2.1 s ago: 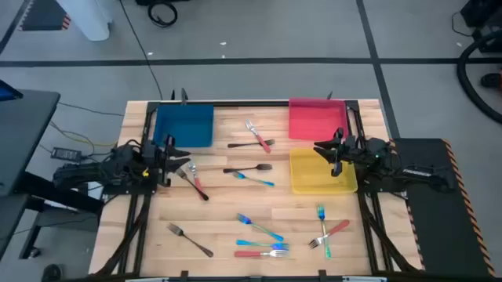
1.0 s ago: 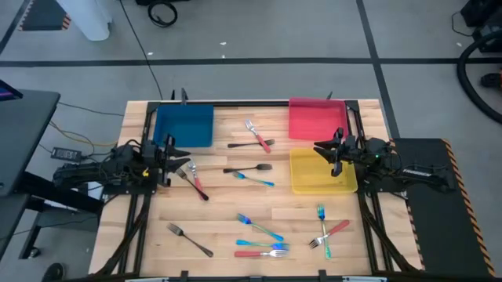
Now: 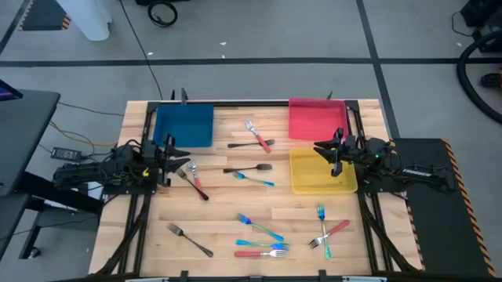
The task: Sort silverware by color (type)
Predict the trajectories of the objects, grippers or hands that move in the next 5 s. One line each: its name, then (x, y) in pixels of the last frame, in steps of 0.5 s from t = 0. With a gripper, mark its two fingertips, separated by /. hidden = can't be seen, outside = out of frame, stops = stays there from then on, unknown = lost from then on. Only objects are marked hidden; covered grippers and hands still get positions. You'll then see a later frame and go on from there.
robot's right gripper: (313, 148)/(314, 143) (313, 148)/(314, 143) (313, 148)/(314, 143) (313, 148)/(314, 143) (313, 148)/(314, 143) (313, 148)/(314, 143) (313, 148)/(314, 143) (313, 148)/(314, 143) (318, 142)/(318, 138) (318, 142)/(318, 137) (323, 138)/(323, 134)

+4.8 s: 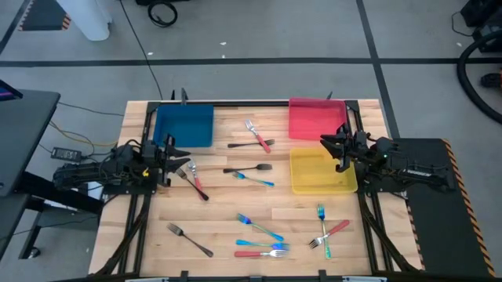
robot's left gripper: (190, 153)/(190, 158) (190, 153)/(189, 158) (188, 147)/(189, 152) (188, 146)/(188, 150) (187, 145)/(188, 150) (188, 144)/(188, 152) (181, 130)/(182, 137) (182, 123)/(186, 131) (203, 117)/(207, 124) (209, 112)/(214, 119) (208, 110)/(213, 118)
robot's right gripper: (320, 140)/(321, 136) (324, 136)/(324, 132) (324, 132)/(325, 128) (323, 132)/(325, 128) (323, 130)/(326, 124) (320, 134)/(322, 128) (322, 130)/(324, 124) (290, 132)/(293, 125) (266, 147)/(268, 140) (255, 159)/(255, 153) (251, 172)/(250, 165)

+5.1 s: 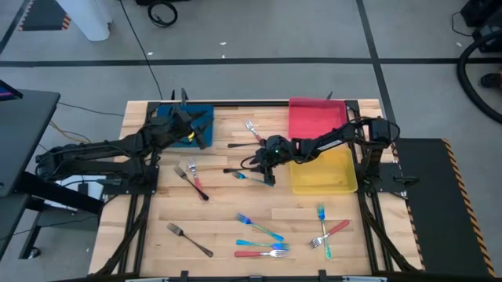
black metal fork: (249, 168) (249, 168) (249, 168) (250, 168) (251, 164) (251, 164) (253, 163) (269, 161) (285, 159) (299, 158) (310, 162)
robot's right gripper: (250, 172)/(250, 165) (251, 173)/(250, 167) (253, 172)/(253, 165) (257, 169)/(258, 163) (258, 166)/(259, 161) (255, 165)/(256, 161) (255, 167)/(256, 162) (258, 159)/(259, 154) (280, 146)/(282, 141) (311, 166)/(314, 162) (326, 173)/(330, 169)

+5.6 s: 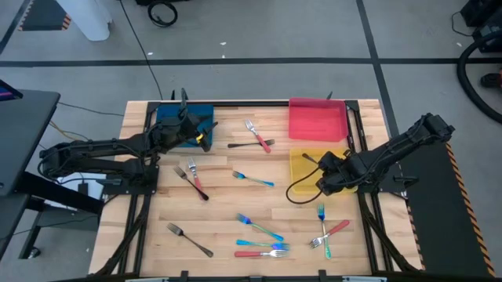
robot's left gripper: (212, 115)/(218, 122) (212, 114)/(218, 120) (212, 113)/(218, 120) (214, 115)/(219, 122) (221, 123)/(225, 130) (243, 115)/(245, 124) (251, 119)/(250, 127) (257, 129)/(255, 136) (256, 129)/(255, 137) (236, 120)/(235, 128) (218, 119)/(219, 127)
robot's right gripper: (326, 173)/(330, 168) (318, 175)/(322, 171) (318, 176)/(321, 171) (316, 174)/(321, 168) (302, 164)/(306, 159) (292, 148)/(295, 141) (292, 143)/(296, 136) (292, 143)/(296, 136) (290, 142)/(294, 136) (263, 140)/(266, 134) (256, 127)/(261, 122)

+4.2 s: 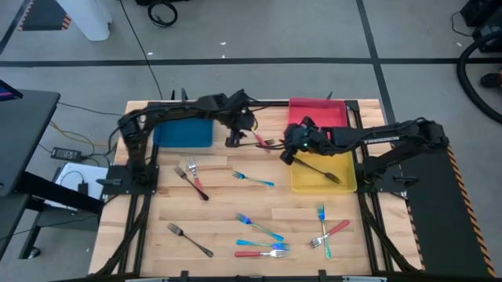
pink-handled fork: (259, 137) (259, 137) (259, 137) (259, 137) (259, 137) (261, 137) (267, 130) (278, 117) (293, 111) (285, 128) (279, 140)
robot's left gripper: (248, 128)/(246, 136) (226, 117)/(225, 125) (218, 126)/(218, 133) (228, 132)/(228, 139) (233, 133)/(233, 141) (234, 133)/(233, 140) (233, 132)/(233, 140) (236, 129)/(237, 137) (249, 125)/(249, 132) (260, 133)/(259, 141) (267, 133)/(266, 142)
robot's right gripper: (279, 140)/(283, 134) (260, 133)/(264, 127) (256, 127)/(260, 122) (252, 133)/(256, 128) (256, 139)/(259, 134) (257, 139)/(260, 135) (258, 135)/(259, 134) (277, 117)/(277, 116) (297, 112)/(298, 111) (291, 130)/(292, 129) (274, 138)/(275, 136)

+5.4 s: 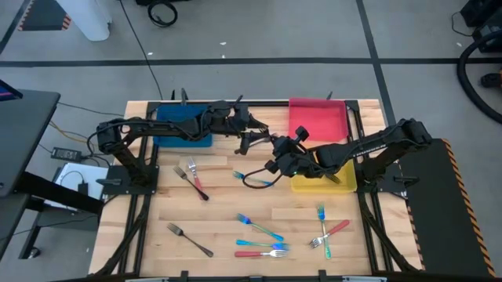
pink-handled fork: (276, 143) (273, 143) (271, 143) (256, 136) (220, 118) (192, 110) (183, 115) (182, 124) (181, 126) (183, 126) (186, 131)
robot's left gripper: (268, 127)/(269, 135) (269, 128)/(269, 134) (269, 132)/(269, 132) (259, 128)/(259, 128) (222, 110)/(222, 111) (190, 102)/(190, 103) (185, 110)/(185, 111) (187, 117)/(187, 117) (187, 119)/(188, 119) stops
robot's right gripper: (271, 139)/(273, 138) (270, 140)/(271, 139) (268, 145)/(269, 143) (269, 145)/(273, 140) (274, 147)/(276, 142) (285, 148)/(288, 143) (286, 148)/(289, 143) (298, 138)/(301, 134) (303, 135)/(306, 131) (297, 139)/(300, 134) (290, 140)/(293, 136)

